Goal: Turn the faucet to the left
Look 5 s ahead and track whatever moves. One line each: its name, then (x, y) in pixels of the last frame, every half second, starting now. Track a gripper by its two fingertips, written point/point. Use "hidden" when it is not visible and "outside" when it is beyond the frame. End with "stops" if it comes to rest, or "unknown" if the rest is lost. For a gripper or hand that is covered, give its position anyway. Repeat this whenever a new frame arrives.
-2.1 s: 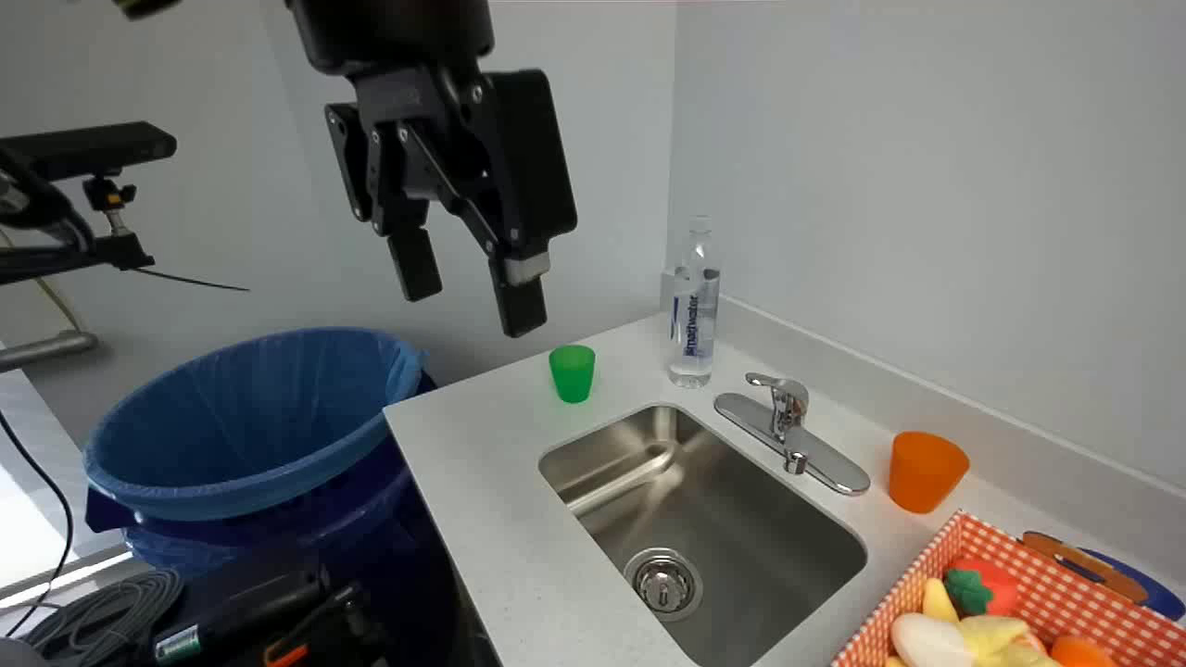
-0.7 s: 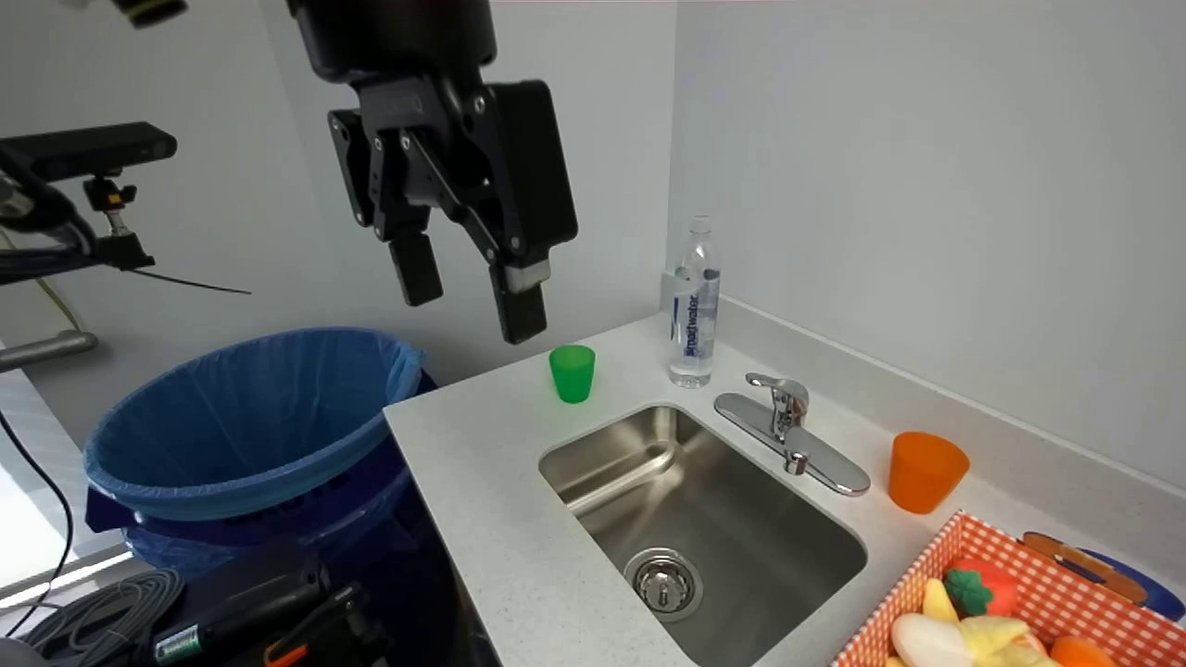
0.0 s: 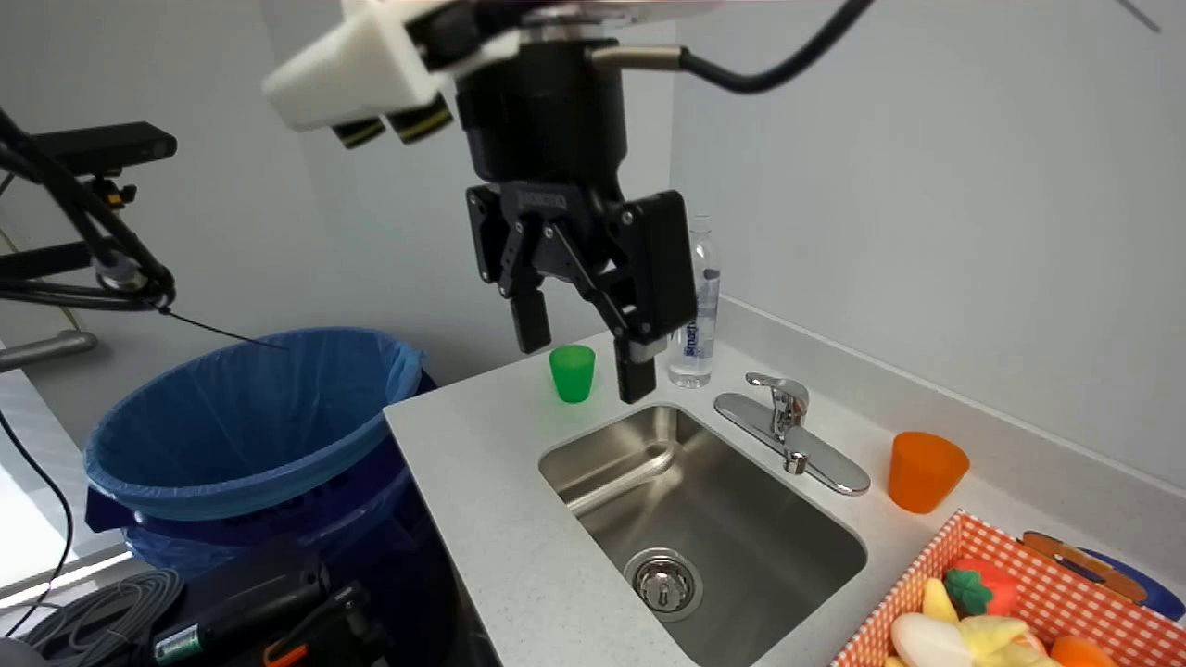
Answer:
gripper: (638, 394)/(543, 352) (746, 448)/(647, 402) (832, 452)/(730, 412) (889, 439)/(781, 404) (888, 440)/(780, 405) (877, 451)/(782, 412) (879, 471)/(801, 435) (881, 471)/(805, 441) (899, 470)/(824, 434) (910, 484)/(833, 445) (884, 494)/(836, 468)

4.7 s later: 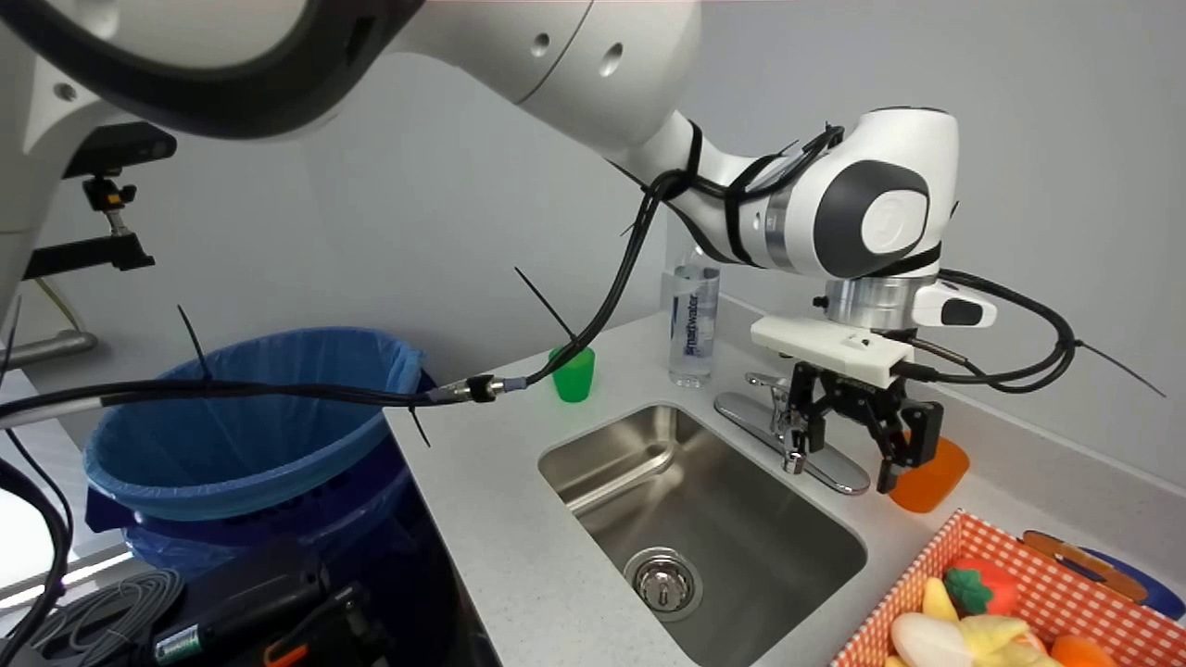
chrome faucet spout: (789, 445) (788, 444) (787, 443) (786, 443) (786, 443) (786, 443) (786, 443) (780, 441) (768, 437) (752, 429) (738, 420)
gripper: (886, 491)/(817, 456) (888, 495)/(858, 479) (840, 461)/(839, 461) (800, 450)/(799, 449) (747, 418)/(746, 418) (801, 434)/(801, 433) (835, 477)/(834, 476) (812, 467)/(811, 466) (780, 456)/(779, 456) (761, 448)/(760, 447) (730, 432)/(730, 432)

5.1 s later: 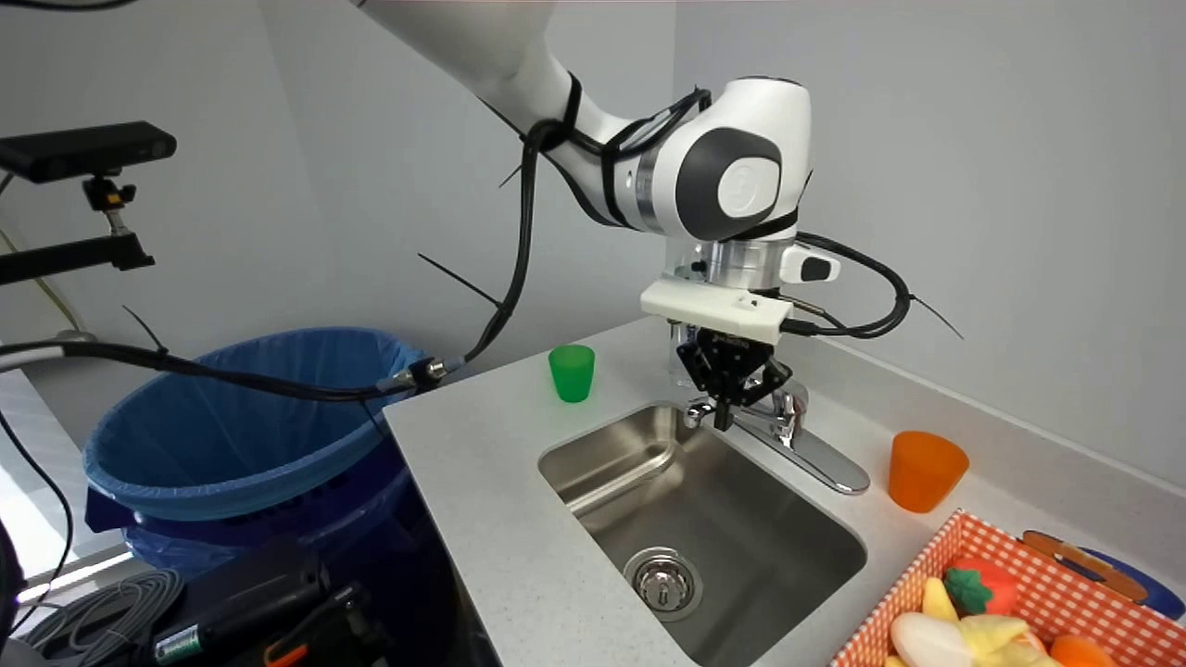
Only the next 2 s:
chrome faucet spout: (734, 417) (726, 407) (719, 398) (715, 391) (713, 389)
gripper: (725, 429)/(724, 429) (706, 415)/(706, 415) (699, 402)/(698, 402) (703, 390)/(702, 389) (719, 375)/(719, 375)

